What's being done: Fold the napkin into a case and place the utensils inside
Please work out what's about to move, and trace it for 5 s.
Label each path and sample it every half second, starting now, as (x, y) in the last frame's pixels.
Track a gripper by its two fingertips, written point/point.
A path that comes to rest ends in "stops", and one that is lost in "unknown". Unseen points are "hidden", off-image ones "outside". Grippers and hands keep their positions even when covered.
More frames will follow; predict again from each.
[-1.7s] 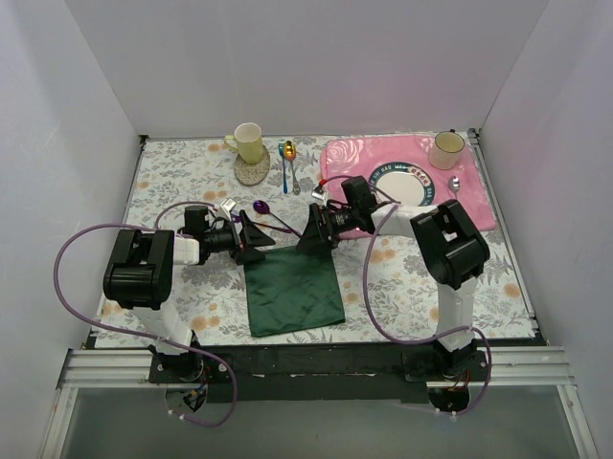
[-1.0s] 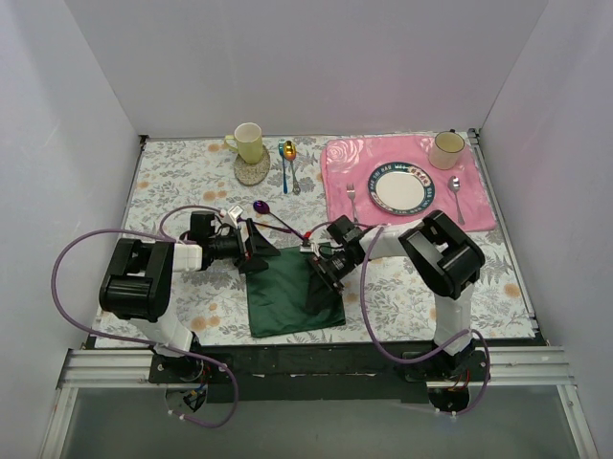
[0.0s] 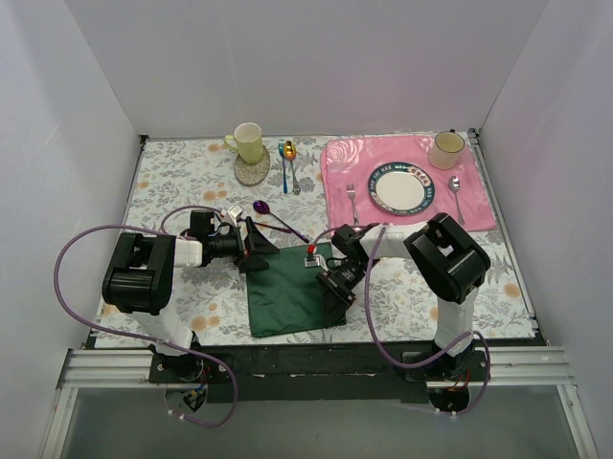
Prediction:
robot's left gripper: (268, 265)/(280, 251) (268, 265)/(280, 251) (269, 243)/(281, 239) (271, 251)/(286, 243) (270, 252)/(284, 243) (270, 252)/(284, 243) (270, 252)/(284, 243) (263, 242)/(280, 243) (257, 263)/(270, 289) (259, 315)/(257, 326) (271, 331)/(267, 340)
robot's right gripper: (323, 325)/(327, 323) (329, 326)/(333, 325) (313, 290)/(317, 284) (297, 248)/(308, 247) (303, 247)/(314, 246) (306, 241)/(320, 236) (312, 250)/(326, 244) (318, 267)/(324, 263) (337, 299)/(340, 296) (338, 292)/(340, 290) (346, 308)/(347, 307)

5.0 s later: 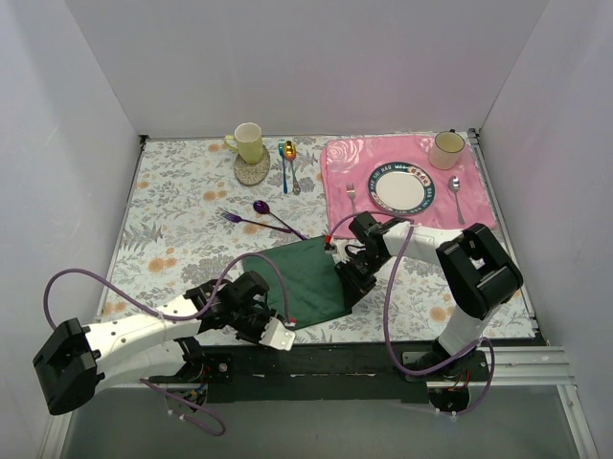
robot's left gripper: (271, 331)/(267, 340) (270, 331)/(267, 338) (274, 327)/(273, 330) (278, 321)/(277, 324) (291, 276)/(291, 279) (286, 245)/(293, 267) (273, 260)/(283, 277) (259, 270)/(271, 280) (260, 278)/(272, 286) (262, 279)/(274, 289) (265, 281)/(278, 292)

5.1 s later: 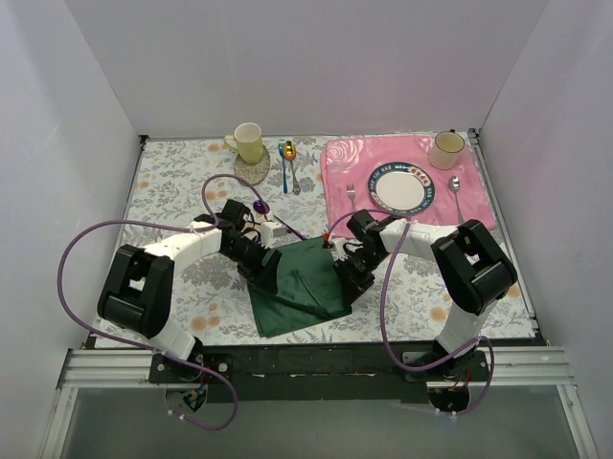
robot's left gripper: (265, 281)/(278, 292) (270, 285)/(281, 296) (272, 298)/(274, 314) (263, 299)/(261, 318) (290, 264)/(294, 276) (294, 266)/(296, 279) (298, 267)/(299, 280) (301, 271)/(301, 281) (301, 275)/(301, 278) (310, 257)/(311, 260) (314, 251)/(314, 253)
robot's right gripper: (344, 306)/(345, 305) (344, 306)/(345, 305) (344, 305)/(345, 305) (344, 305)/(345, 304) (339, 298)/(339, 298) (342, 305)/(342, 305) (342, 306)/(342, 306) (341, 307)/(341, 307) (341, 307)/(341, 307) (344, 290)/(344, 290) (343, 286)/(343, 286)

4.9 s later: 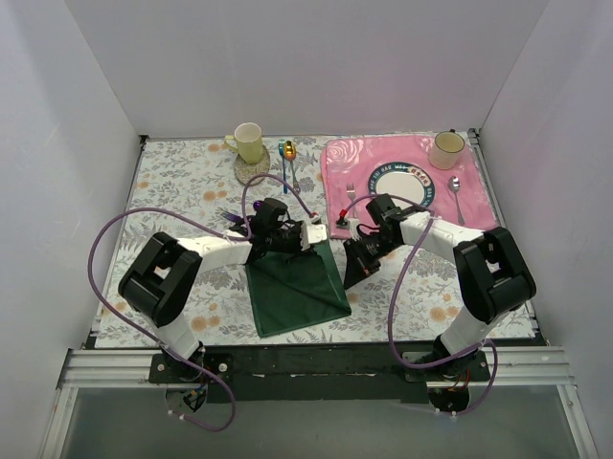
robot's left gripper: (313, 251)/(314, 253) (316, 247)/(316, 250) (318, 244)/(318, 248) (318, 244)/(319, 248) (317, 239)/(319, 251) (278, 226)/(286, 238) (264, 260)/(269, 265) (266, 262)/(271, 266) (268, 259)/(273, 263) stops
robot's right gripper: (344, 286)/(344, 286) (342, 289)/(342, 289) (342, 292)/(342, 292) (341, 295)/(341, 295) (342, 301)/(342, 301) (342, 302)/(342, 302) (343, 302)/(343, 302) (343, 302)/(343, 302) (341, 301)/(341, 301) (319, 288)/(319, 288) (305, 297)/(305, 297)

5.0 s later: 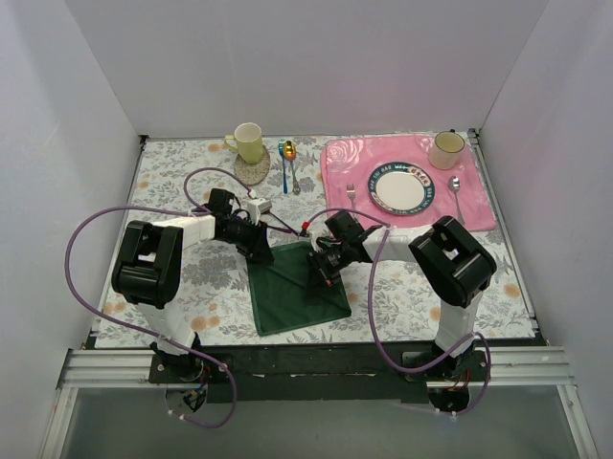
robot's left gripper: (270, 257)/(275, 259) (273, 251)/(279, 255) (283, 270)/(289, 269) (289, 272)/(295, 267) (289, 273)/(294, 268) (287, 273)/(292, 268) (286, 273)/(291, 268) (286, 273)/(290, 268) (285, 272)/(290, 266) (274, 262)/(279, 257) (270, 256)/(274, 249)
robot's right gripper: (305, 297)/(305, 297) (305, 297)/(305, 297) (306, 298)/(306, 298) (307, 299)/(307, 299) (300, 288)/(300, 288) (311, 299)/(311, 299) (327, 311)/(327, 311) (328, 297)/(329, 297) (337, 307)/(337, 307) stops

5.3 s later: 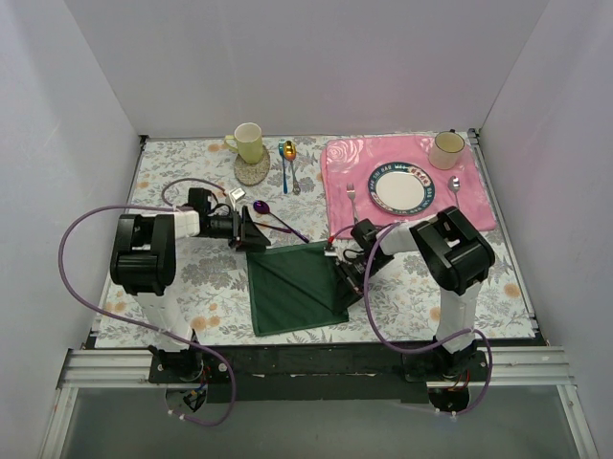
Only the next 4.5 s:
dark green cloth napkin: (296, 289) (295, 290) (294, 292) (292, 297) stops
robot's left gripper: (266, 248)/(271, 243) (263, 249)/(269, 249) (271, 258)/(277, 260) (264, 271)/(269, 273) (267, 269)/(273, 272) (269, 269)/(275, 272) (271, 267)/(277, 271) (273, 260)/(282, 264) (286, 251)/(294, 259) (301, 252)/(305, 261)
robot's right gripper: (333, 312)/(334, 312) (317, 281)/(319, 280) (318, 264)/(319, 263) (316, 278)/(318, 277) (321, 244)/(324, 242) (321, 258)/(326, 255) (321, 262)/(325, 260) (324, 261)/(324, 261) (328, 258)/(328, 258) (329, 260)/(329, 260)

